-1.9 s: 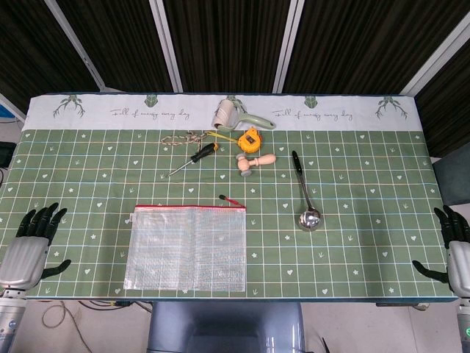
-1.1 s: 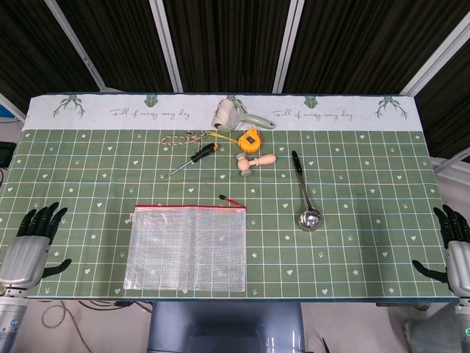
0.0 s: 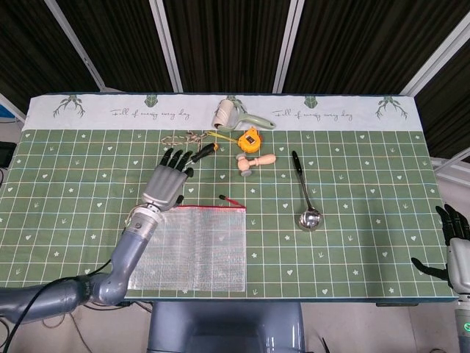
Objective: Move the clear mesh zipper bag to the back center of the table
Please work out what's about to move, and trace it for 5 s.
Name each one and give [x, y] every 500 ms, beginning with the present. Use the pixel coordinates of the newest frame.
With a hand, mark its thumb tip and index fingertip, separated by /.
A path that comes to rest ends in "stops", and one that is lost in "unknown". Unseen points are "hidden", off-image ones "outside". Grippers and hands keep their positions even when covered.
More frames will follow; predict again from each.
clear mesh zipper bag: [187, 249] [187, 249] [187, 249] [187, 249] [187, 249] [187, 249] [189, 245] [205, 231] [220, 223] [222, 221] [224, 219]
left robot hand: [182, 197]/[192, 171] [208, 194]/[220, 176] [222, 196]/[234, 184] [227, 198]/[237, 188] [226, 198]/[233, 191] [225, 196]/[232, 191] [234, 190]/[240, 183] [255, 173]/[260, 165] [269, 168]/[275, 158] [268, 164]/[274, 155] [267, 162]/[273, 153]
right robot hand: [411, 259]/[436, 207] [411, 259]/[437, 207] [412, 258]/[438, 207] [411, 258]/[439, 208] [412, 259]/[439, 208] [411, 259]/[437, 208] [408, 257]/[434, 208] [394, 240]/[415, 199] [350, 211]/[358, 186] [306, 198]/[310, 180] [274, 190]/[277, 178]

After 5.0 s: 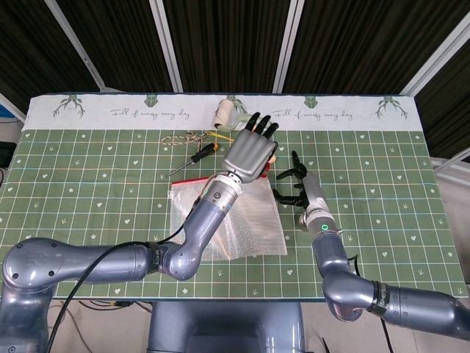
clear mesh zipper bag: [224, 219] [225, 218] [225, 218] [225, 218] [225, 218] [226, 217] [233, 216] [238, 215] [242, 211] [245, 200] [243, 187]
left robot hand: [267, 162]/[273, 153] [266, 160]/[272, 152] [265, 160]/[271, 152] [265, 160]/[271, 151] [263, 159]/[268, 151] [253, 160]/[257, 152] [240, 161]/[243, 154] [234, 163]/[238, 156] [230, 165]/[234, 158] [218, 163]/[221, 158] [201, 157]/[204, 152]
right robot hand: [274, 190]/[277, 178] [262, 190]/[267, 178] [258, 184]/[261, 176] [259, 182]/[262, 176] [259, 180]/[262, 175] [260, 178]/[263, 173] [262, 175]/[264, 170] [264, 171]/[266, 166] [268, 165]/[270, 160] [277, 158]/[279, 153] [287, 152]/[289, 147]

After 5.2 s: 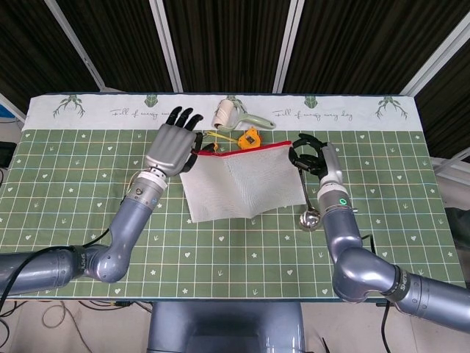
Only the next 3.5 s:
clear mesh zipper bag: [242, 182] [239, 171] [240, 165] [244, 161] [250, 160] [251, 165] [246, 171] [245, 171]
left robot hand: [195, 154]/[197, 149] [180, 146]/[182, 141] [162, 137]/[164, 132] [150, 128]/[151, 123] [146, 135]/[149, 111] [146, 158]/[152, 109] [125, 195]/[128, 143] [96, 227]/[95, 171]
right robot hand: [291, 149]/[293, 145] [298, 147]/[301, 142] [308, 145]/[312, 140] [317, 143]/[321, 138] [314, 148]/[330, 135] [308, 165]/[344, 135] [335, 192]/[367, 149] [361, 215]/[389, 163]

